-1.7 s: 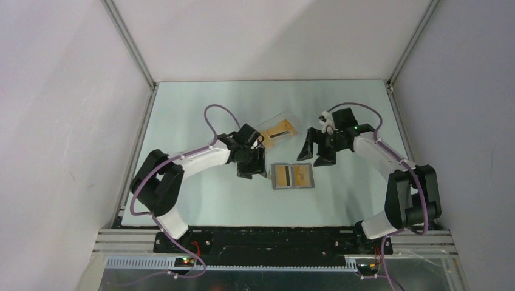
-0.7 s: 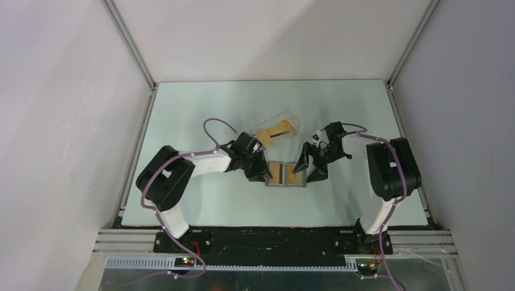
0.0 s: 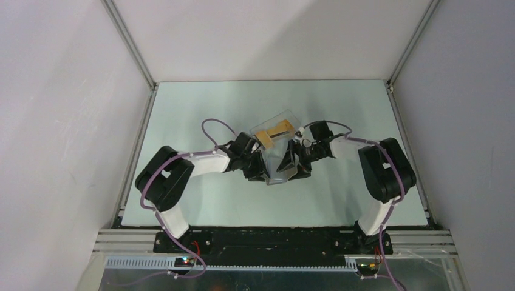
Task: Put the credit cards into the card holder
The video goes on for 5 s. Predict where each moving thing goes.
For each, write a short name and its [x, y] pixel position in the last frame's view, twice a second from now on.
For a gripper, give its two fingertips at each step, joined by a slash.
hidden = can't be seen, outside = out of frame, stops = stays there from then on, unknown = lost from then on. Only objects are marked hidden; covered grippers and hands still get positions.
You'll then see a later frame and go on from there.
robot's left gripper: [265, 179]/[270, 177] [255, 176]/[266, 172] [249, 175]/[259, 171] [245, 171]/[256, 165] [247, 173]/[255, 169] [252, 169]/[260, 166] [257, 173]/[264, 171] [259, 173]/[265, 171] [252, 167]/[257, 166] [258, 168]/[262, 167] [260, 170]/[264, 169]
robot's right gripper: [278, 170]/[288, 178] [271, 164]/[281, 169] [268, 164]/[275, 169] [266, 173]/[273, 176] [271, 176]/[273, 177] [271, 173]/[273, 174] [271, 174]/[273, 174] [273, 167]/[275, 168] [271, 169]/[271, 170] stops

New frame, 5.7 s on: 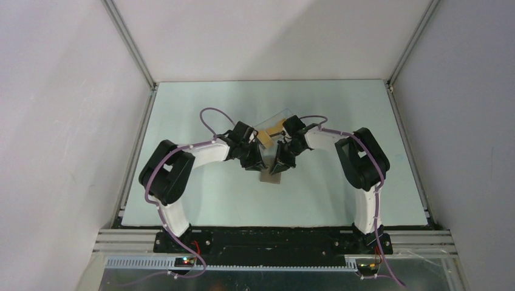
robot's right gripper: [271, 174]/[271, 174] [271, 174]/[271, 174] [271, 174]/[271, 174] [271, 174]/[271, 174] [271, 174]/[271, 174] [271, 174]/[271, 174] [270, 173]/[272, 174] [269, 172]/[272, 174] [271, 161]/[283, 167] [269, 170]/[285, 178] [270, 170]/[281, 177]

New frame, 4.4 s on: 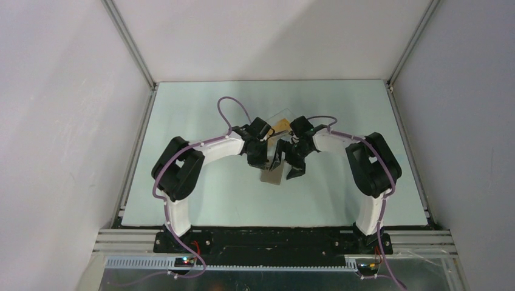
robot's right gripper: [270, 170]/[286, 178] [270, 171]/[281, 177] [271, 171]/[281, 177] [270, 171]/[280, 178] [269, 172]/[278, 179] [276, 165]/[282, 168] [270, 164]/[270, 164] [268, 169]/[268, 169] [268, 171]/[268, 171] [267, 164]/[267, 164] [268, 169]/[268, 169]

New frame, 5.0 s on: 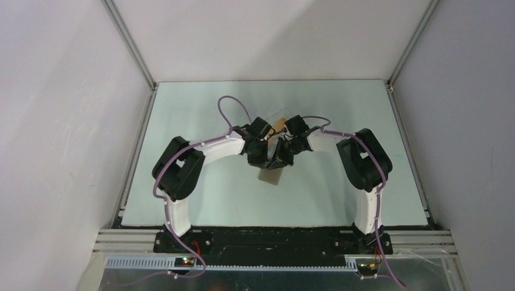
robot's left gripper: [265, 167]/[265, 167] [265, 167]/[265, 167] [265, 167]/[265, 167] [264, 169]/[264, 169] [264, 169]/[264, 169] [261, 153]/[264, 153] [249, 163]/[254, 163] [255, 161]/[260, 160] [259, 167]/[264, 167] [270, 167]/[272, 167] [271, 169]/[272, 169]
robot's right gripper: [268, 168]/[268, 168] [268, 169]/[268, 169] [269, 169]/[269, 169] [269, 170]/[269, 170] [270, 173]/[270, 173] [274, 172]/[274, 172] [276, 161]/[281, 164] [275, 170]/[279, 173] stops

